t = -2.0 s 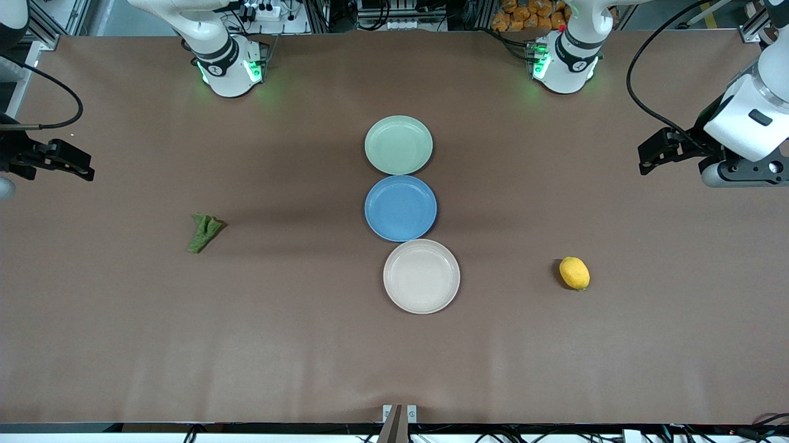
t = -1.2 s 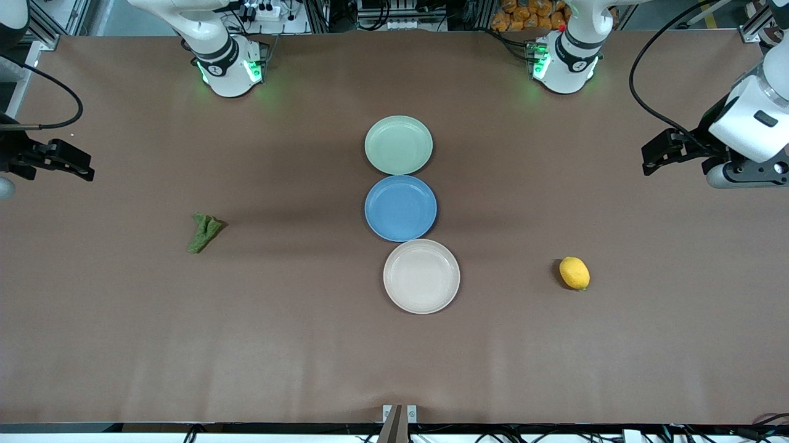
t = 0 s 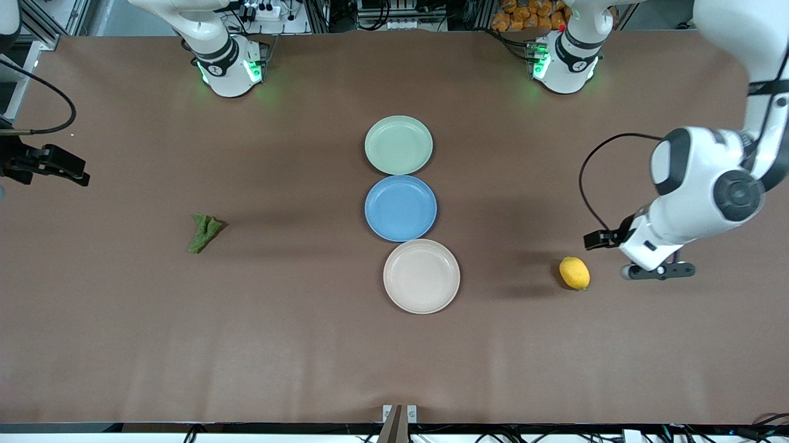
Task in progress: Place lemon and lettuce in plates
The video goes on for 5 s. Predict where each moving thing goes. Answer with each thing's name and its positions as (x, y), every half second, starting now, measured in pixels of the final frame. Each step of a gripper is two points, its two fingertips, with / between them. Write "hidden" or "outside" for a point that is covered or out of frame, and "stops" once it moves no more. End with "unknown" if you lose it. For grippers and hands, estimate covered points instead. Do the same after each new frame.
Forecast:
yellow lemon: (574, 273) (574, 273) (575, 273) (577, 272) (556, 269) (505, 262) (435, 265) (423, 270) stops
green lettuce leaf: (205, 231) (205, 231) (205, 231) (205, 231) (205, 231) (205, 231) (205, 231) (203, 232) (200, 233) (208, 231) (257, 218)
robot's left gripper: (588, 247)/(625, 245) (567, 268)/(599, 266) (563, 277)/(594, 274) (567, 281)/(588, 278) (555, 281)/(578, 277) (484, 263)/(508, 258) (412, 266)/(436, 264) (411, 279)/(433, 276) (417, 276)/(446, 271) (440, 272)/(477, 265) (531, 252)/(578, 247)
robot's right gripper: (33, 180)/(86, 181) (46, 188)/(95, 189) (80, 204)/(123, 208) (126, 217)/(163, 222) (166, 216)/(198, 223) (185, 222)/(215, 229) (197, 227)/(225, 233) (200, 229)/(216, 233) (206, 230)/(207, 230) (208, 227)/(209, 227) (261, 216)/(262, 216)

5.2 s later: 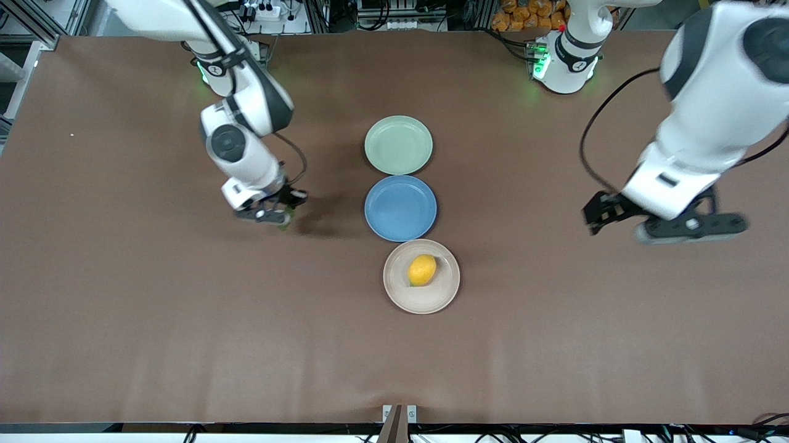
green lettuce leaf: (286, 210) (336, 181) (383, 154) (388, 153) (393, 153) stops
robot's left gripper: (590, 233)/(641, 229) (611, 199)/(665, 195) (639, 190)/(694, 183) (653, 183)/(708, 174) (651, 175)/(706, 166) (654, 173)/(709, 164) (662, 175)/(717, 164) (651, 173)/(704, 164) (650, 170)/(703, 163) (647, 167)/(702, 166) (640, 166)/(694, 165)
robot's right gripper: (291, 206)/(292, 206) (349, 167)/(350, 167) (383, 148)/(384, 148) (389, 144)/(390, 144) (381, 137)/(401, 144) (356, 146)/(387, 158) (284, 180)/(317, 189) (212, 211)/(246, 217) (150, 223)/(185, 227) (110, 216)/(150, 220) (72, 194)/(118, 199)

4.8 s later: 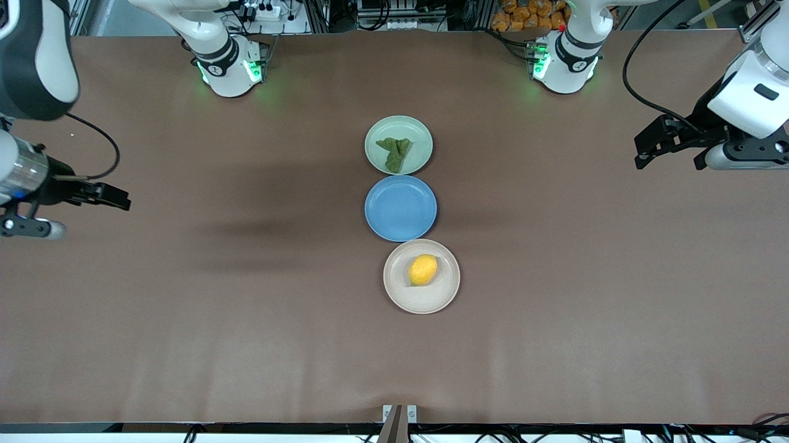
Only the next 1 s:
robot's right gripper: (82, 201)/(127, 205) (48, 175)/(97, 179) (33, 173)/(84, 178)

